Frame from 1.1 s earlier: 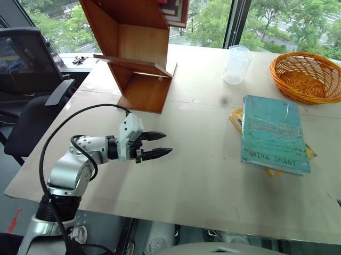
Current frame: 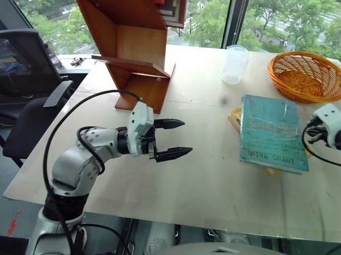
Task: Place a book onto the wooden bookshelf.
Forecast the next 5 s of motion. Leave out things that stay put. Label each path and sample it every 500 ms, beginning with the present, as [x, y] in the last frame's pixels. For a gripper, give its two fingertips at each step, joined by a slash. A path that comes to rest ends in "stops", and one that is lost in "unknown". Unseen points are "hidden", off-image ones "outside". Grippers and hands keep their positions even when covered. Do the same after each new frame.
teal hardcover book: [272, 132] [255, 131] [248, 130] [236, 125] [236, 125] [238, 125] [246, 127] [246, 125] [238, 123] [234, 106] [236, 59]
yellow book: [271, 134] [255, 135] [250, 135] [253, 136] [253, 136] [252, 135] [251, 135] [252, 136] [253, 136] [253, 136] [256, 138]
left gripper: [185, 123]/[193, 149] [182, 126]/[191, 150] [178, 124]/[186, 147] [175, 123]/[181, 141] [191, 114]/[185, 117] [220, 123]/[213, 125] [234, 133]/[225, 134] [235, 123]/[227, 126] [218, 125]/[214, 127] [204, 113]/[200, 116] [198, 75]/[196, 79]
right gripper: [294, 130]/[295, 140] [275, 137]/[276, 144] [270, 126]/[270, 134] [263, 124]/[260, 134] [297, 131]/[277, 156] [303, 148]/[275, 176] [312, 170]/[280, 195] [308, 154]/[278, 178] [314, 128]/[295, 155] [322, 125]/[303, 153] [317, 111]/[298, 140]

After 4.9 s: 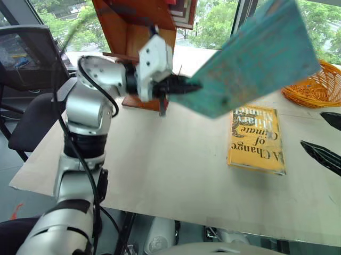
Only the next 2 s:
teal hardcover book: [249, 65] [184, 33] [167, 42] [150, 50] [136, 57]
left gripper: [203, 86]/[200, 89] [180, 32]/[179, 39] [181, 54]/[182, 65] [183, 76]/[185, 91] [188, 105]/[194, 122]
right gripper: [319, 113]/[300, 141] [311, 105]/[292, 133] [310, 104]/[291, 132] [310, 103]/[291, 130] [311, 113]/[289, 139]

